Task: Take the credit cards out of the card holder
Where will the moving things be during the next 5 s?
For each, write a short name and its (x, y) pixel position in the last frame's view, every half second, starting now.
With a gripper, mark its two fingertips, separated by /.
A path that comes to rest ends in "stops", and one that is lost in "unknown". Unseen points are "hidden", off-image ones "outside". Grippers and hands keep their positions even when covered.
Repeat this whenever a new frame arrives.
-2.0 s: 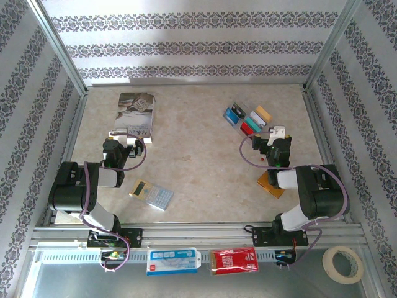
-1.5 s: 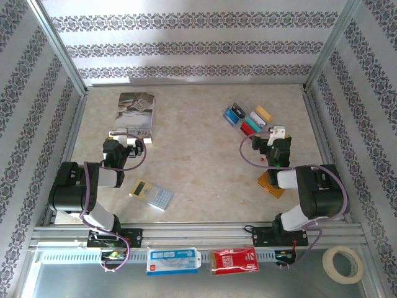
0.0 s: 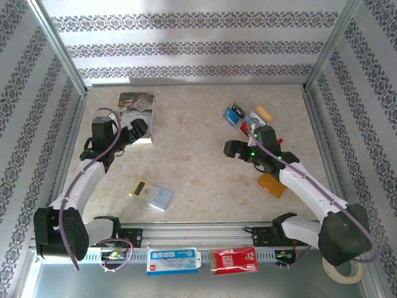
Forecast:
orange card holder: (272, 184) (272, 184) (266, 183) (237, 174) (214, 166) (212, 165) (212, 165) (212, 164) (212, 160) (200, 152) (193, 149)
robot's left gripper: (130, 135)/(145, 124) (133, 145)/(147, 134) (136, 147)/(150, 135) (144, 149)/(157, 137) (157, 152)/(171, 143) (187, 167)/(197, 161) (197, 173)/(204, 168) (202, 169)/(207, 166) (207, 164)/(208, 163) (193, 153)/(194, 152) (186, 152)/(187, 151)
robot's right gripper: (227, 147)/(245, 152) (239, 161)/(261, 165) (255, 173)/(274, 181) (222, 162)/(240, 170) (200, 141)/(215, 148) (223, 156)/(228, 157) (224, 162)/(227, 163) (223, 161)/(226, 162) (223, 156)/(231, 158) (209, 147)/(223, 141) (198, 156)/(208, 142)

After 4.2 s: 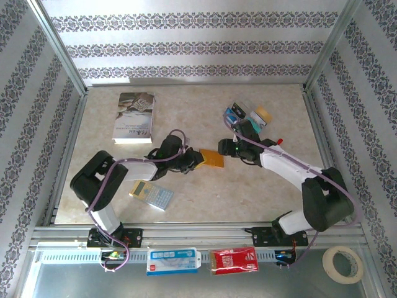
orange card holder: (212, 158) (193, 148) (193, 149) (195, 150) (197, 151) (193, 156) (192, 161) stops
robot's left gripper: (204, 161)/(205, 160) (187, 152)/(187, 151) (186, 153)/(186, 152) (185, 152)/(185, 151) (171, 145)/(176, 137) (161, 149)/(169, 139) (157, 157)/(170, 145) (170, 158)/(184, 149) (177, 163)/(186, 158) (182, 165)/(188, 162) (184, 168)/(190, 165)
robot's right gripper: (221, 148)/(234, 149) (204, 148)/(218, 139) (196, 160)/(203, 145) (192, 157)/(195, 147) (198, 156)/(201, 151) (193, 159)/(196, 157) (192, 160)/(198, 161) (203, 153)/(215, 154) (200, 155)/(207, 155) (200, 160)/(204, 160) (199, 161)/(203, 161)

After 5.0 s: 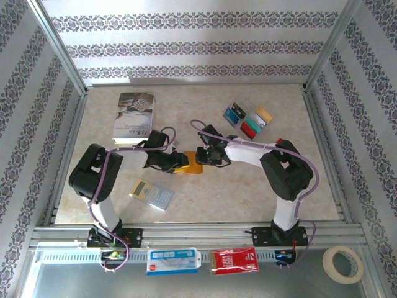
orange card holder: (194, 162) (195, 160) (195, 160) (195, 160) (195, 160) (195, 160) (194, 160) (182, 161) (180, 159) (183, 159) (187, 160)
robot's left gripper: (185, 168)/(190, 165) (188, 164)/(190, 163) (189, 164)/(190, 164) (189, 164)/(189, 164) (189, 164)/(189, 164) (188, 165)/(189, 165) (183, 165)/(188, 162) (158, 149)/(170, 141) (158, 152)/(170, 144) (170, 160)/(178, 155) (190, 159)/(193, 158)
robot's right gripper: (199, 161)/(203, 161) (199, 158)/(206, 158) (193, 159)/(202, 159) (197, 158)/(204, 158) (211, 157)/(216, 157) (203, 155)/(210, 155) (208, 154)/(208, 154) (193, 149)/(194, 149) (190, 146)/(191, 146) (208, 153)/(208, 153) (211, 154)/(212, 154)

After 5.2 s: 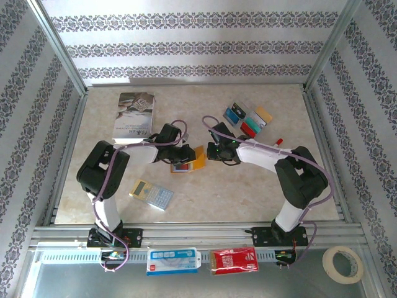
robot's left gripper: (194, 160)/(196, 159) (196, 160)/(197, 159) (184, 155)/(185, 155) (176, 156)/(179, 154) (176, 158)/(178, 157) (176, 160)/(179, 158) stops
robot's right gripper: (210, 154)/(214, 154) (205, 144)/(208, 145) (200, 153)/(203, 154) (194, 157)/(197, 158) (193, 158)/(197, 159) (194, 161)/(197, 162) (191, 157)/(193, 158) (191, 161)/(193, 162) stops

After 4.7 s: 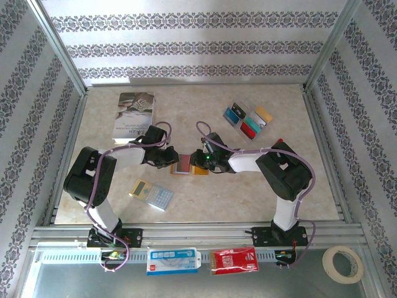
red credit card: (183, 163) (183, 163) (185, 163) (186, 163) (187, 163) (187, 163) (187, 163) (187, 163) (186, 163) (192, 158) (200, 151)
robot's left gripper: (176, 162)/(178, 161) (176, 162)/(178, 161) (176, 162)/(178, 161) (176, 161)/(179, 160) (175, 161)/(178, 160) (180, 161)/(183, 161) (179, 163)/(181, 162) (179, 163)/(182, 162) (179, 163)/(182, 161) (179, 161)/(184, 159) (179, 155)/(188, 150)
robot's right gripper: (190, 161)/(193, 162) (190, 161)/(192, 162) (189, 162)/(190, 163) (190, 162)/(191, 162) (193, 162)/(194, 162) (193, 161)/(194, 162) (191, 161)/(194, 162) (190, 160)/(195, 162) (187, 162)/(191, 163) (196, 159)/(196, 159) (206, 148)/(206, 148)

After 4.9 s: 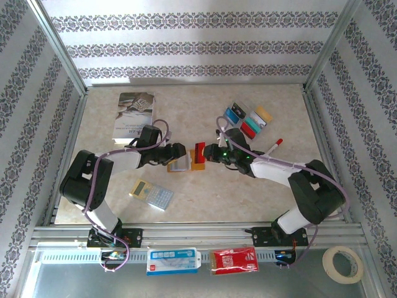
red credit card: (200, 153) (200, 142) (199, 132) (199, 121) (211, 119) (235, 124) (242, 127) (244, 128) (246, 130) stops
robot's left gripper: (178, 158)/(186, 153) (187, 138)/(193, 131) (194, 133)/(195, 131) (194, 123)/(195, 123) (180, 130)/(184, 125) (157, 139)/(170, 131) (155, 140)/(170, 132) (157, 141)/(172, 133) (157, 141)/(172, 134) (157, 141)/(172, 134) (145, 154)/(159, 144)
robot's right gripper: (203, 152)/(204, 152) (206, 139)/(206, 139) (203, 130)/(203, 130) (203, 121)/(204, 122) (211, 119)/(211, 119) (239, 121)/(239, 121) (245, 122)/(245, 122) (247, 127)/(247, 127) (247, 128)/(249, 126) (250, 118)/(256, 117) (210, 141)/(220, 139)

